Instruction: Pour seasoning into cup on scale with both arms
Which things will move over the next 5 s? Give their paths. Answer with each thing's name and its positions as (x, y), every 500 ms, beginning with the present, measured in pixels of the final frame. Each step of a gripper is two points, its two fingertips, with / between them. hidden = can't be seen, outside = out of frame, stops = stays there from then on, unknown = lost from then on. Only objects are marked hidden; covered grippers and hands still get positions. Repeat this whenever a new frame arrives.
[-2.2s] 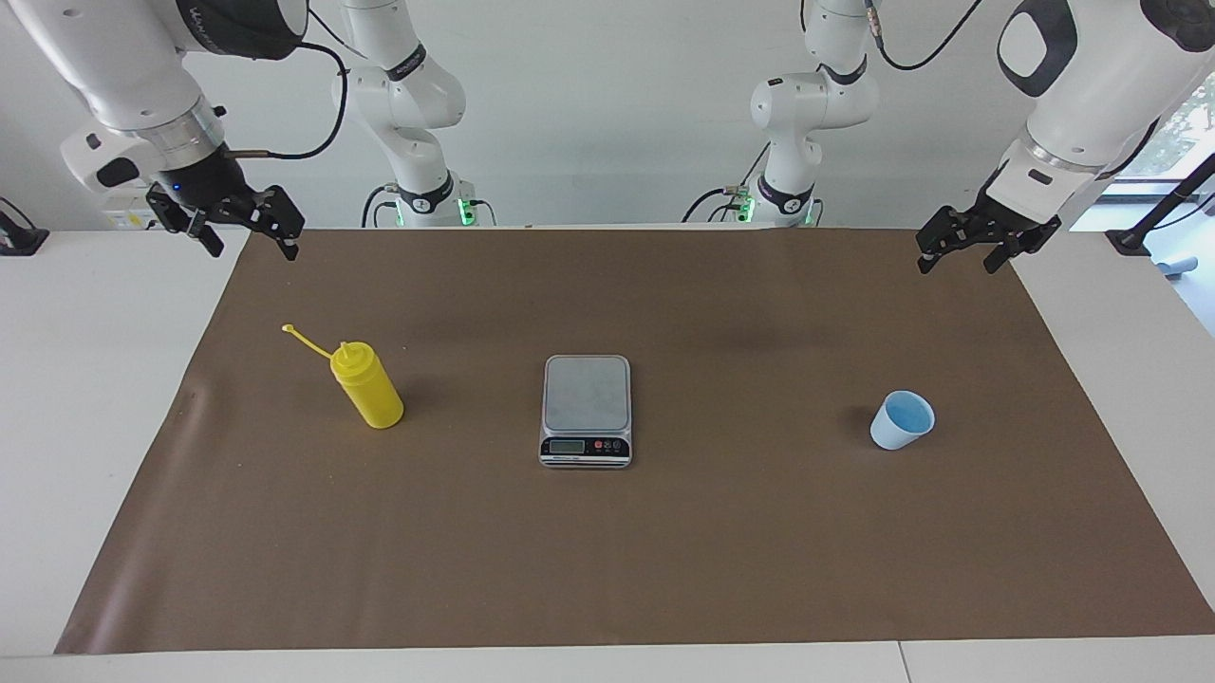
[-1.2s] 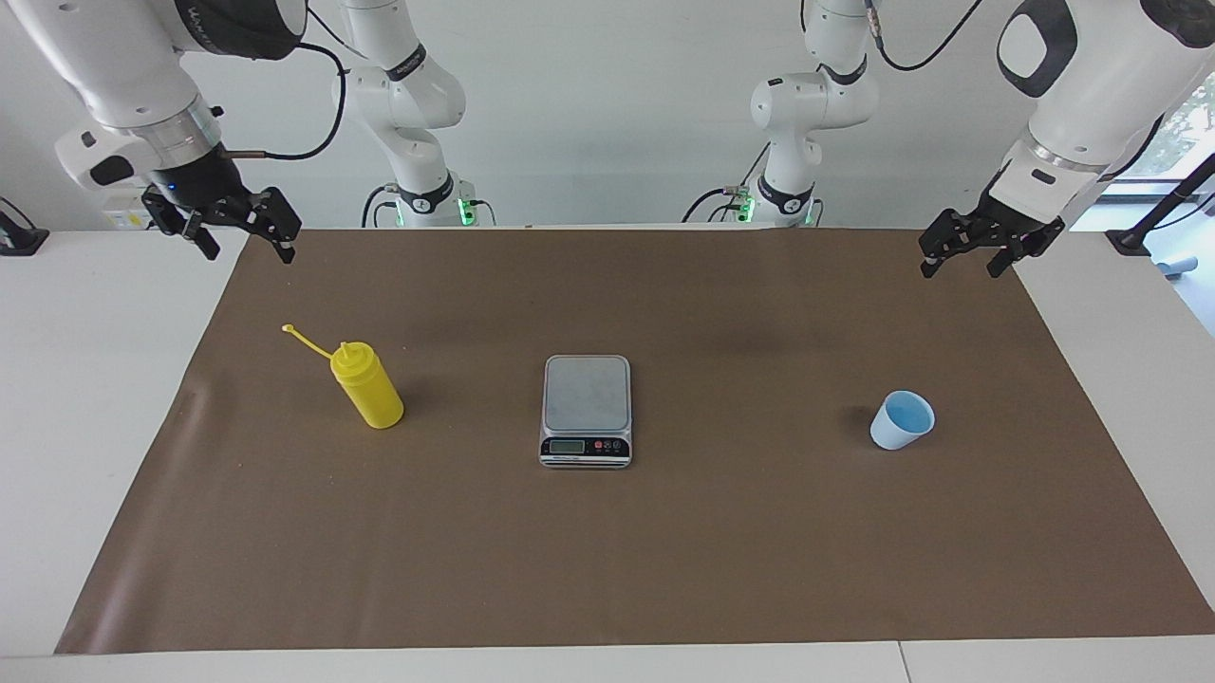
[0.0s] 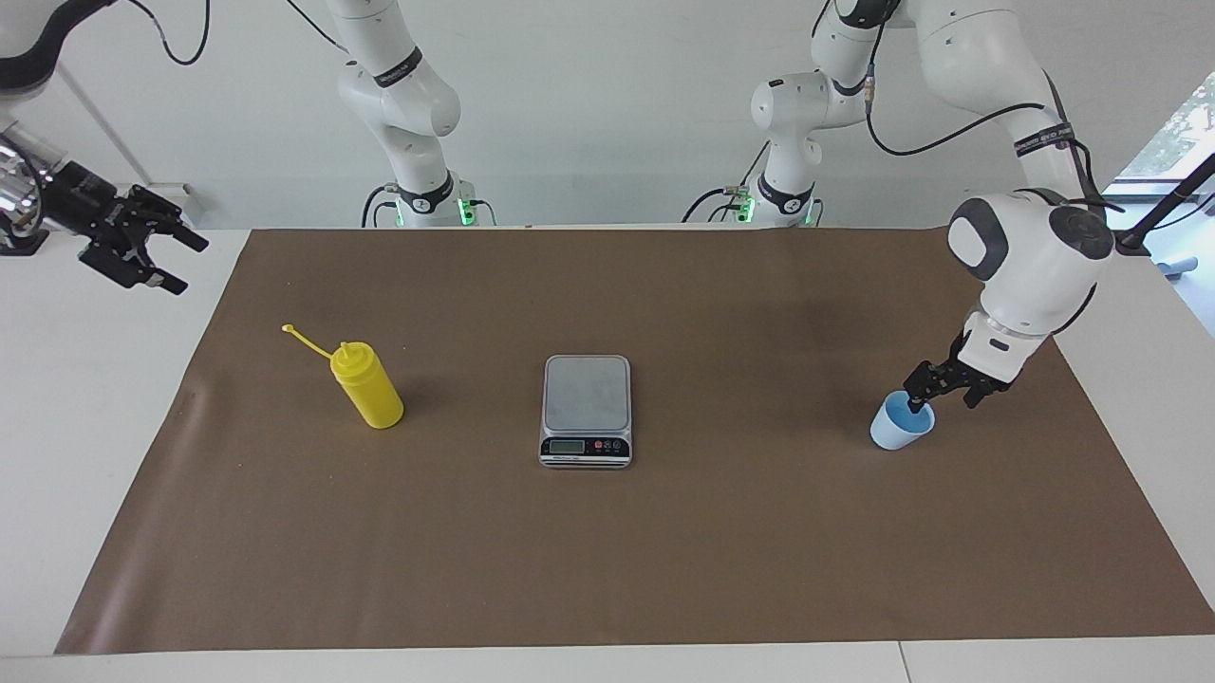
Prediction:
yellow squeeze bottle: (366, 385) (366, 385) (366, 385) (366, 385) (366, 385) (366, 385) (366, 385) (366, 385) (370, 386) (382, 391) (419, 397)
light blue cup: (902, 419) (902, 419) (893, 408) (850, 394) (713, 378) (625, 371) (590, 385) stops
robot's left gripper: (920, 407)/(972, 402) (908, 416)/(944, 411) (919, 419)/(922, 419) (871, 395)/(874, 394) (734, 377)/(737, 377) (632, 368)/(635, 368) (608, 382)/(610, 382) (589, 378)/(632, 367) (646, 350)/(698, 337) (763, 371)/(818, 360) (869, 342)/(926, 341)
robot's right gripper: (203, 248)/(184, 287) (215, 291)/(196, 341) (227, 325)/(211, 377) (262, 354)/(247, 405) (302, 360)/(291, 408) (340, 366)/(327, 413) (362, 368)/(350, 415) (376, 373)/(365, 419) (381, 383)/(374, 413) (391, 394)/(381, 423) (440, 391)/(432, 420)

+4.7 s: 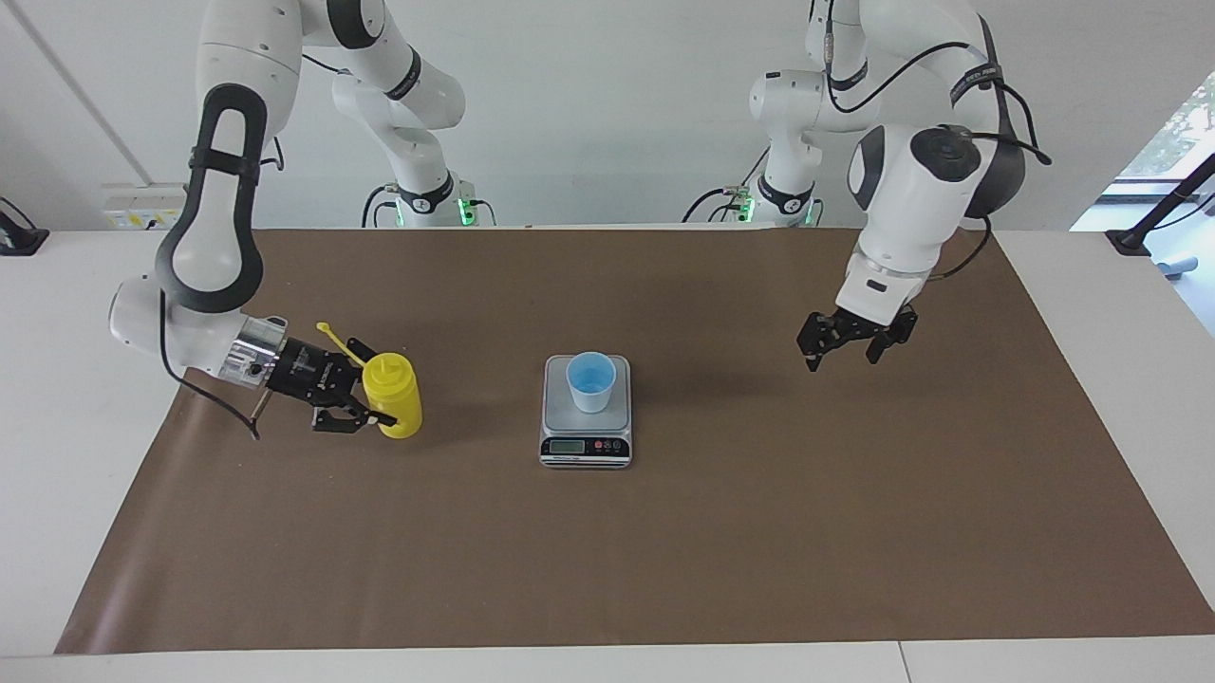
yellow squeeze bottle: (391, 395) (443, 399) (484, 402) (496, 401) (499, 400) (503, 400) (512, 402) (501, 397) (499, 394) (498, 389) (466, 375)
robot's left gripper: (816, 366)/(872, 358) (895, 323)/(953, 323) (921, 280)/(983, 281) (918, 256)/(979, 258) stops
robot's right gripper: (405, 392)/(396, 421) (458, 395)/(451, 425) (475, 399)/(469, 427) (491, 397)/(488, 424) (479, 398)/(478, 424) (484, 397)/(484, 423) (489, 397)/(490, 425) (476, 392)/(480, 419) (473, 385)/(480, 412) (473, 383)/(481, 411) (445, 371)/(448, 401)

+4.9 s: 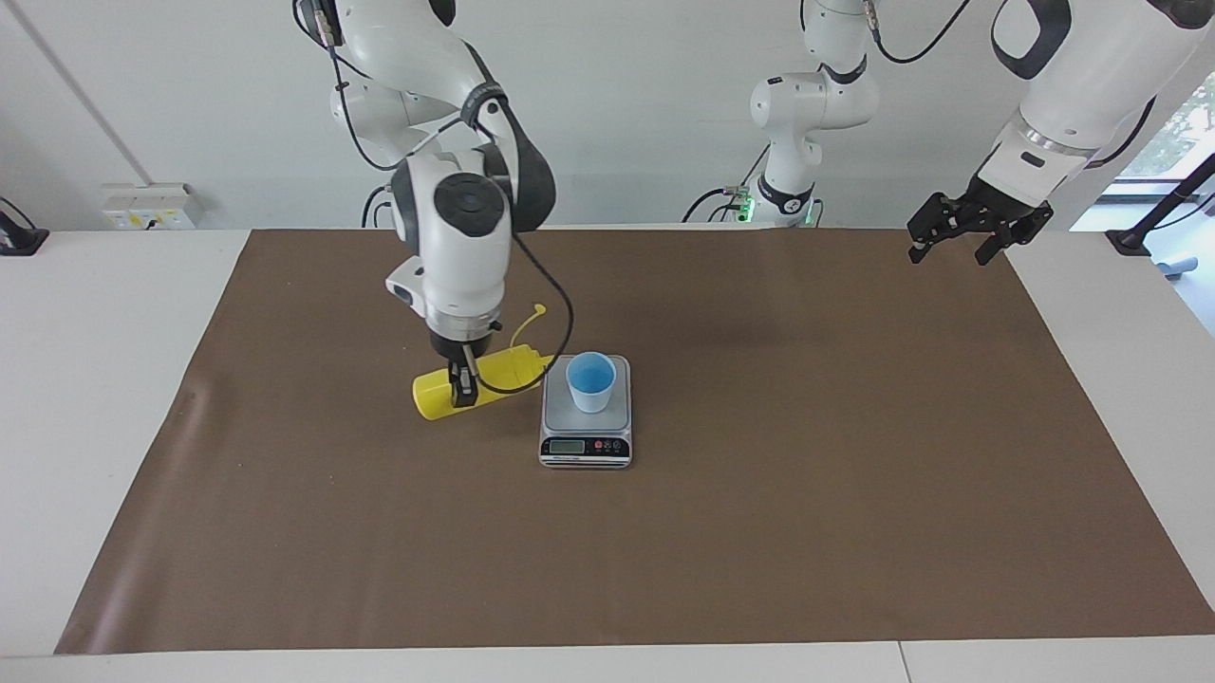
yellow squeeze bottle: (478, 379) (380, 344) (338, 352) (313, 361) stops
robot's right gripper: (456, 374)/(460, 404) (368, 342)/(363, 373) (334, 336)/(320, 363) (331, 364)/(317, 391) (330, 368)/(316, 394) (333, 370)/(318, 395) (334, 370)/(319, 397) (331, 355)/(307, 398) (289, 329)/(266, 369) (227, 303)/(211, 341) (241, 251)/(248, 290)

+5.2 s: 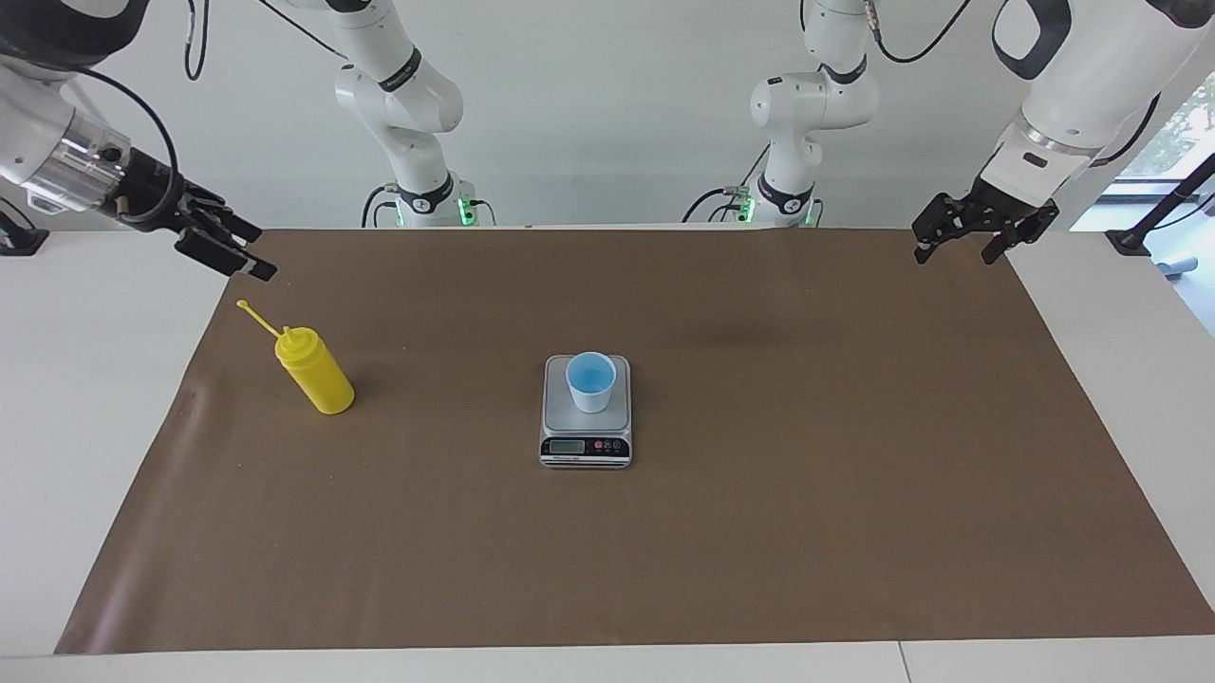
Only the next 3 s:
robot's right gripper: (256, 237)/(270, 271) (272, 234)/(312, 256) (271, 226)/(332, 241) (261, 222)/(326, 231) (258, 230)/(326, 235) (252, 237)/(318, 242) (246, 247)/(311, 253)

